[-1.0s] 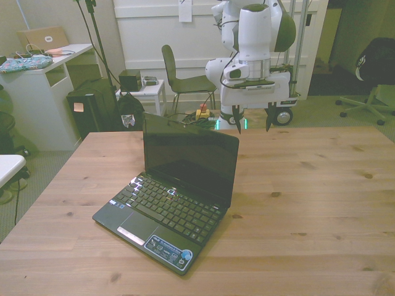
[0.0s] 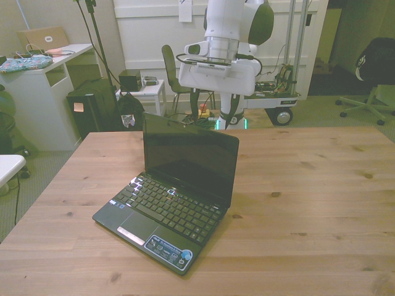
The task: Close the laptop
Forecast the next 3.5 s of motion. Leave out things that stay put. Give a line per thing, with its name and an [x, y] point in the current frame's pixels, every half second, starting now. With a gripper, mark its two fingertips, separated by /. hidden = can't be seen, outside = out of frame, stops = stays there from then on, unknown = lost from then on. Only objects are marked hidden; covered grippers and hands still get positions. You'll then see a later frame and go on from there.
black laptop: [173, 193] [173, 193] [173, 193] [171, 195] [166, 204] [160, 213] [159, 219] [159, 222]
gripper: [196, 123]/[223, 128] [190, 122]/[218, 129] [178, 119]/[196, 125] [165, 121]/[171, 123] [139, 133]/[139, 133] [120, 155]/[120, 155] [111, 185]/[111, 185] [125, 203]/[125, 203]

